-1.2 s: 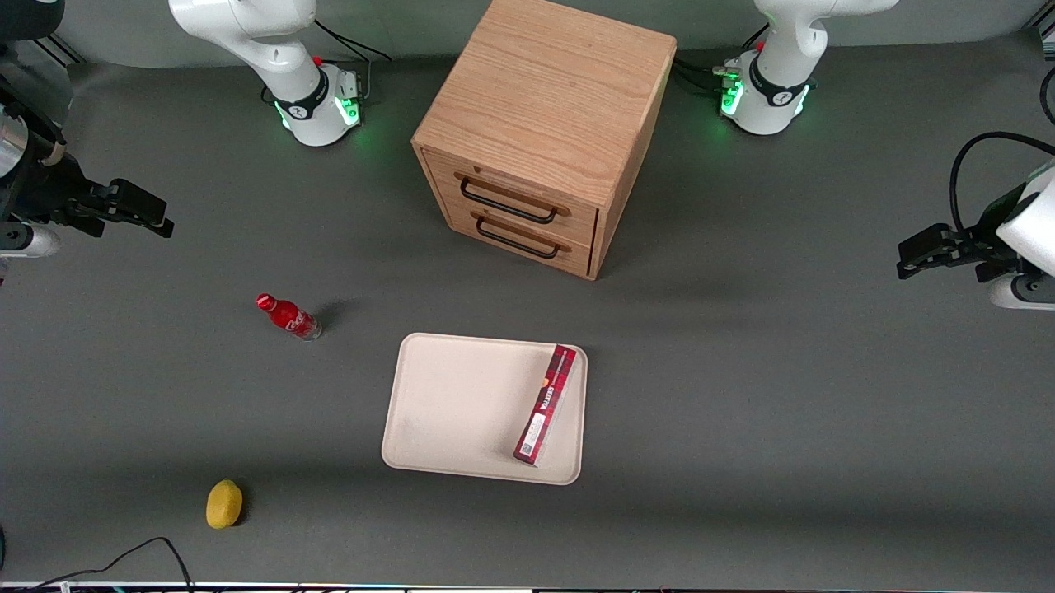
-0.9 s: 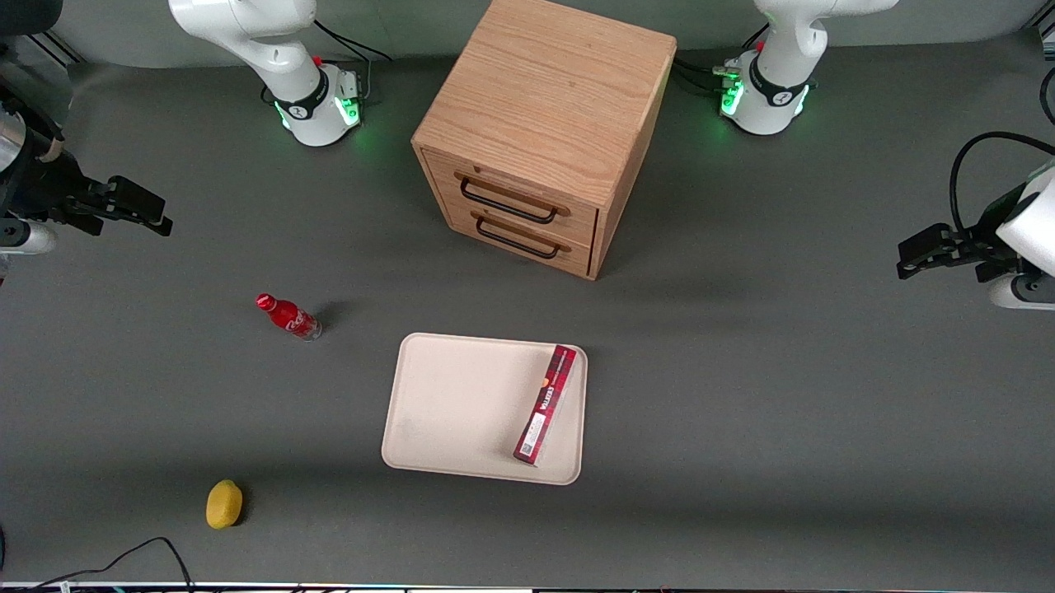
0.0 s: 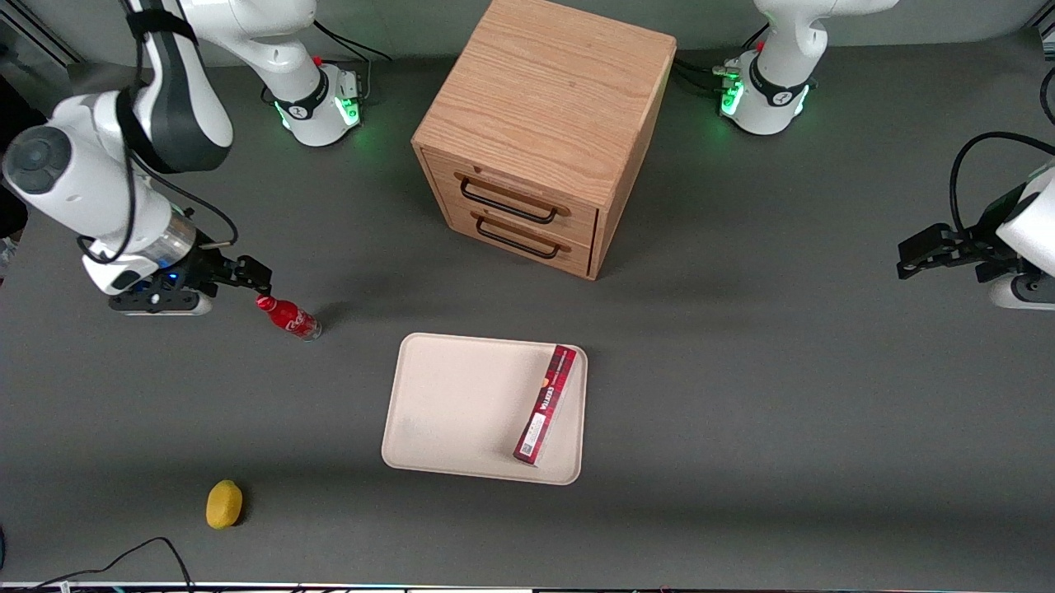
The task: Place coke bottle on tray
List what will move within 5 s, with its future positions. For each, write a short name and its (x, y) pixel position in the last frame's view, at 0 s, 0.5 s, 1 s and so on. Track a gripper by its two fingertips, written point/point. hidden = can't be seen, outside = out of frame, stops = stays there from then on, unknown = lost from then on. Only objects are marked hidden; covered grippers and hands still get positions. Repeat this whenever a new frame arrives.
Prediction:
red coke bottle: (288, 316) (288, 316) (288, 316) (275, 310) (261, 303) (198, 284) (234, 328) (322, 408) (361, 429) (384, 430) (406, 432)
gripper: (216, 292)/(266, 291) (232, 300)/(279, 299) (245, 304)/(289, 301) (257, 305)/(280, 304) (247, 298)/(263, 297) (149, 264)/(170, 262) (178, 316)/(200, 313) (302, 408)/(321, 407) (357, 419)/(375, 418) (376, 421)/(393, 421) (374, 426)/(405, 426)

